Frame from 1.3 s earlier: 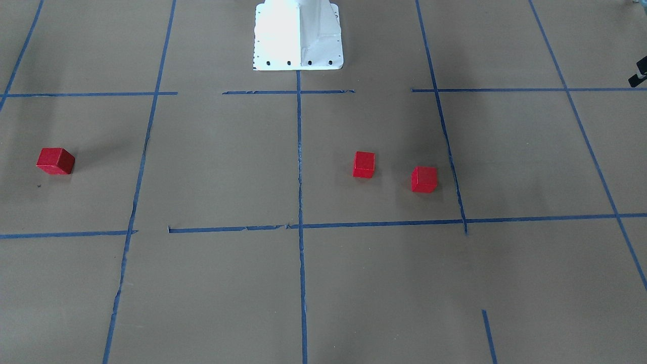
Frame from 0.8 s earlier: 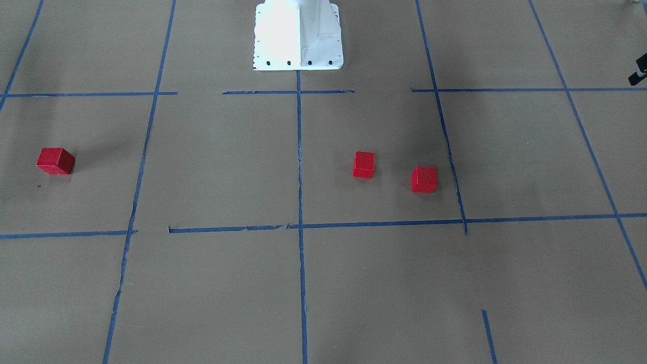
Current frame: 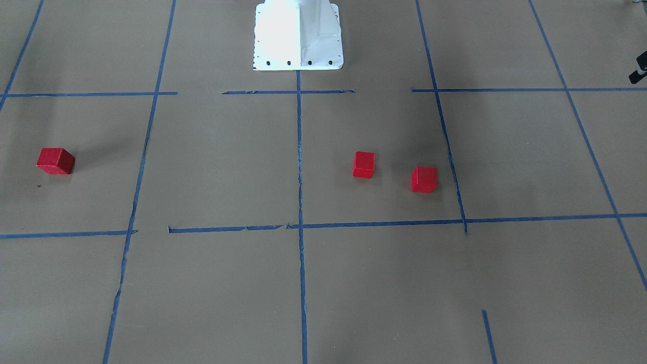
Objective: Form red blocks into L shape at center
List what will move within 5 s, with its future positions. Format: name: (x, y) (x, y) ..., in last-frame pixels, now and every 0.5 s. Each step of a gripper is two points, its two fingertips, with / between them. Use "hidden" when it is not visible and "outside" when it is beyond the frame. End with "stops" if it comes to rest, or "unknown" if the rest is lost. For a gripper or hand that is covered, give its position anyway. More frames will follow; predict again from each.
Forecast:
red block: (56, 161) (56, 161) (56, 161) (56, 161) (56, 161) (56, 161) (56, 161) (68, 160) (105, 157) (182, 151) (259, 146)
robot's left gripper: outside/(632, 81) outside/(631, 81) outside/(631, 81) outside/(631, 83) outside/(631, 84) outside/(631, 84) outside/(631, 83) outside/(631, 83) outside/(631, 83) outside/(626, 88) (641, 106)/(601, 97)
robot's right gripper: outside outside outside outside (43, 148)/(6, 149) (61, 163)/(24, 163) (69, 163)/(33, 163) (70, 163)/(47, 163) (114, 157)/(92, 161) (207, 149)/(185, 152) (279, 145)/(258, 147)

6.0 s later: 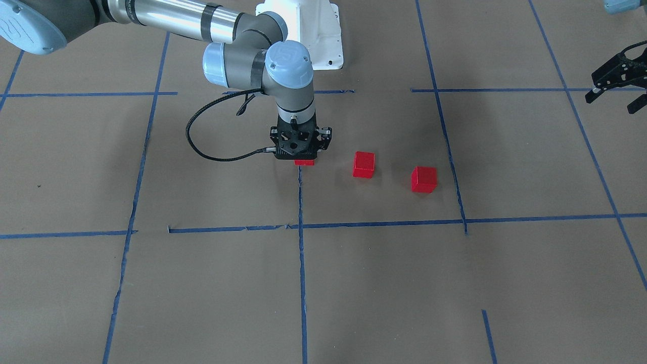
red block: (364, 165) (364, 165) (364, 165) (364, 165) (364, 165) (364, 165) (364, 165) (364, 165) (364, 165) (363, 165) (341, 176)
robot's left gripper: (627, 110)/(589, 100) (624, 109)/(586, 99) (623, 109)/(586, 98) (621, 108)/(584, 97) (591, 119)/(554, 109) (488, 137)/(452, 125) (421, 159)/(385, 153) (392, 163)/(358, 158) (387, 171)/(353, 166) (376, 171)/(353, 168) (355, 176)/(334, 173)
robot's right gripper: (315, 158)/(295, 157) (313, 159)/(293, 159) (311, 159)/(291, 158) (317, 157)/(290, 156) (307, 151)/(270, 150) (254, 145)/(214, 146) (208, 142)/(168, 145) (198, 142)/(158, 144) (199, 140)/(158, 143) (198, 140)/(158, 143) (189, 144)/(148, 146)

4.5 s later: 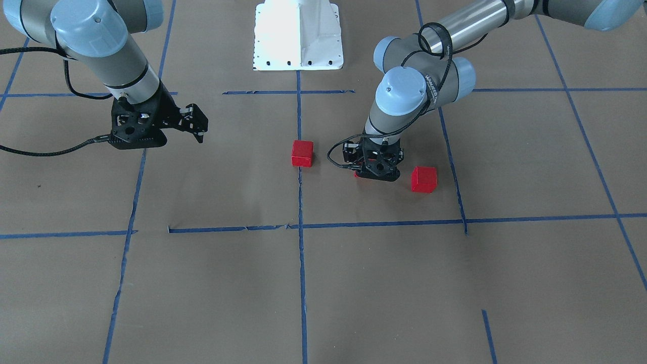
red block: (364, 165) (342, 176) (324, 182) (312, 178) (304, 175) stops
robot's left gripper: (376, 171)/(353, 168) (356, 175)/(336, 172) (332, 192)/(311, 189) (319, 186)/(298, 184) (314, 180)/(293, 178) (313, 177)/(292, 176) (310, 176)/(290, 174) (311, 176)/(291, 174) (313, 176)/(291, 174) (318, 174)/(283, 172) (334, 181)/(297, 178)
robot's right gripper: (198, 140)/(158, 143) (190, 144)/(150, 146) (175, 148)/(134, 150) (175, 148)/(133, 150) (175, 148)/(133, 150) (175, 149)/(133, 150) (174, 149)/(133, 151) (174, 149)/(133, 151) (174, 149)/(133, 151) (174, 149)/(133, 151) (168, 150)/(126, 151)

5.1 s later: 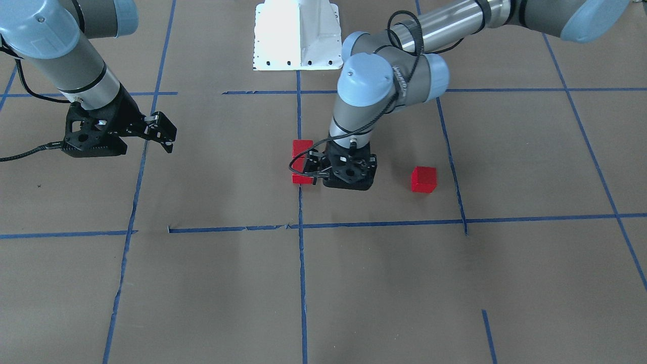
red block: (424, 179) (424, 179) (424, 179) (424, 179) (424, 179) (424, 179) (414, 178) (388, 177) (362, 175) (348, 174) (338, 173)
robot's left gripper: (353, 186)/(316, 183) (426, 191)/(390, 185) (445, 189)/(410, 183) (437, 183)/(403, 180) (437, 182)/(403, 180) (439, 182)/(408, 180) (429, 182)/(409, 181) (404, 185)/(385, 191) (368, 171)/(355, 185) (356, 167)/(350, 184) (341, 163)/(339, 180)

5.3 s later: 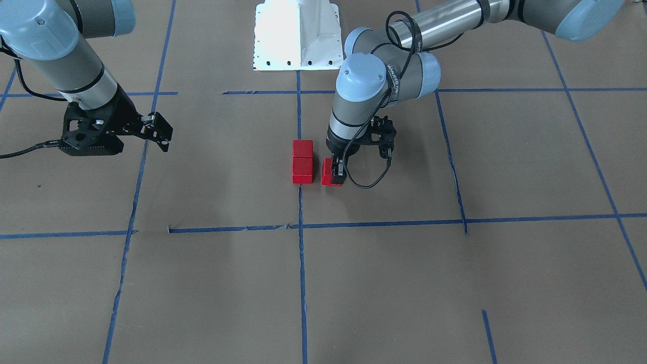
robot's left gripper: (335, 165)/(334, 183) (330, 167)/(330, 185) (328, 170)/(328, 188) (329, 168)/(329, 186) (325, 164)/(326, 183) (324, 164)/(325, 183) (325, 166)/(326, 184) (320, 155)/(321, 185) (325, 146)/(326, 178) (357, 146)/(349, 179) (436, 157)/(413, 183)
robot's right gripper: (163, 149)/(122, 149) (163, 148)/(122, 148) (163, 149)/(122, 149) (163, 149)/(122, 149) (163, 149)/(122, 149) (163, 149)/(122, 149) (163, 149)/(122, 149) (163, 149)/(122, 149) (163, 149)/(122, 149) (150, 154)/(108, 154) (83, 168)/(37, 170)

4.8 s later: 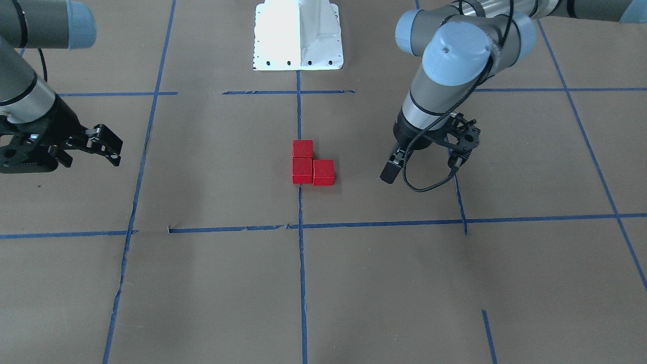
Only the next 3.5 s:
robot's left gripper: (403, 152)/(386, 181) (504, 168)/(471, 183) (645, 170)/(601, 173) outside outside outside outside outside
robot's right gripper: (115, 162)/(71, 162) (28, 176)/outside outside outside outside outside outside outside

